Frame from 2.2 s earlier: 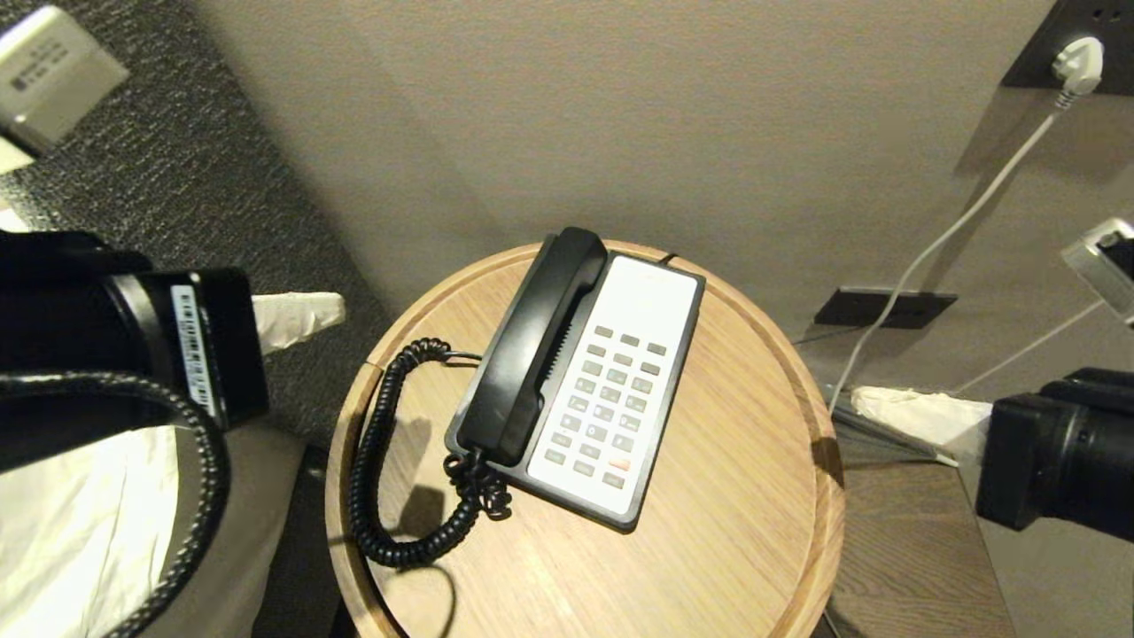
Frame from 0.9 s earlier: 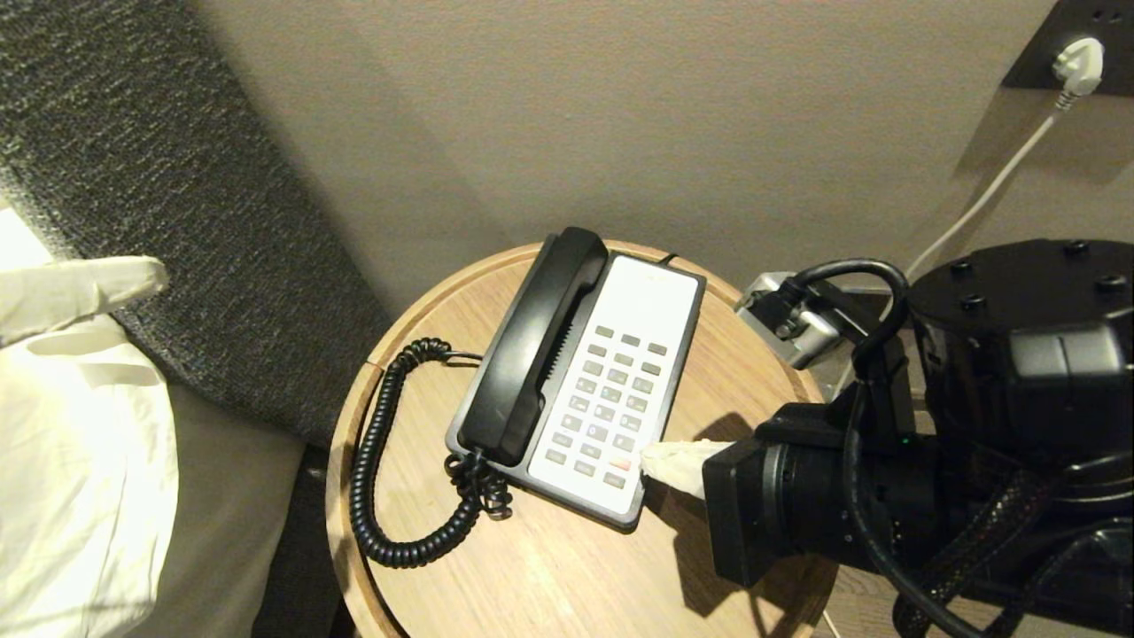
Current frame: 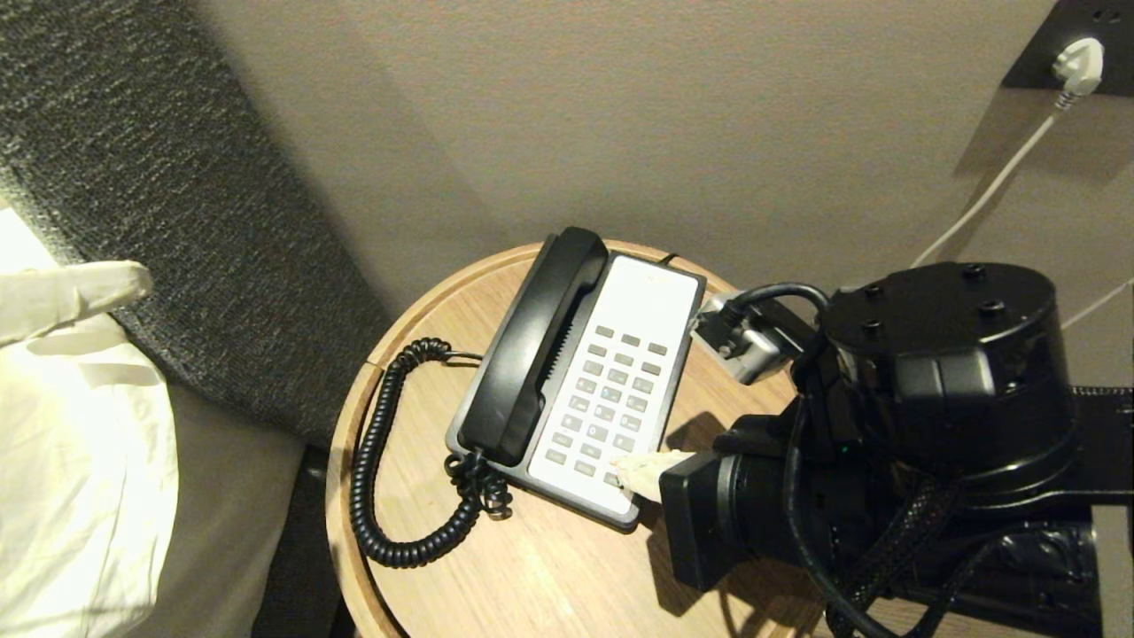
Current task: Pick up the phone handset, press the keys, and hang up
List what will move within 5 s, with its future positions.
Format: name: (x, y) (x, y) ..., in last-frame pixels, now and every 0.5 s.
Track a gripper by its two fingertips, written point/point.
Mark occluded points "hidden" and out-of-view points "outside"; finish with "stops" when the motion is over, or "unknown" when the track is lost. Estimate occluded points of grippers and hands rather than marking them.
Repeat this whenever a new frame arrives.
robot's left gripper: (124, 273)/(129, 272) (117, 274)/(121, 273) (115, 279)/(119, 277) (113, 280)/(118, 279) (116, 297)/(120, 296) (110, 299)/(114, 299) (103, 296)/(107, 295) (91, 294)/(95, 293) outside outside outside
robot's right gripper: (622, 468)/(624, 466) (620, 474)/(623, 472) (619, 476)/(621, 474) (619, 472)/(622, 470) (617, 474)/(619, 472) (617, 479)/(619, 478) (616, 480)/(618, 479) (622, 471)/(625, 470) (649, 451)/(651, 450) (679, 442)/(681, 441) (696, 441)/(698, 440)

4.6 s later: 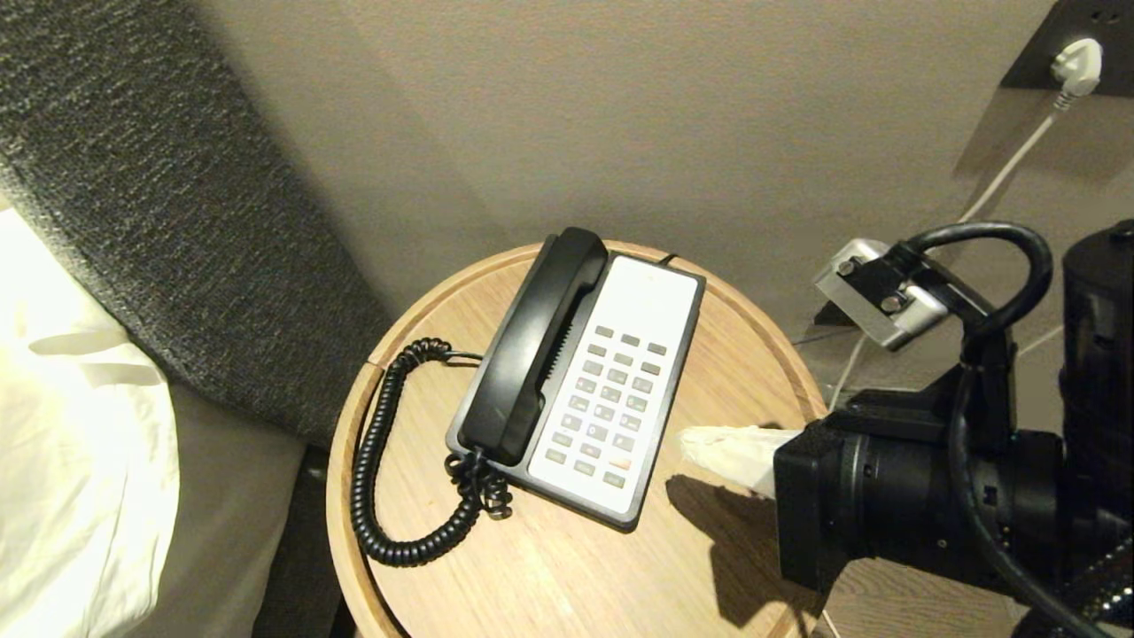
robot's right gripper: (683, 441)/(685, 440) (698, 442)/(700, 441) (710, 451)/(712, 450) (751, 446)/(753, 445) (993, 416)/(994, 416) outside outside outside stops

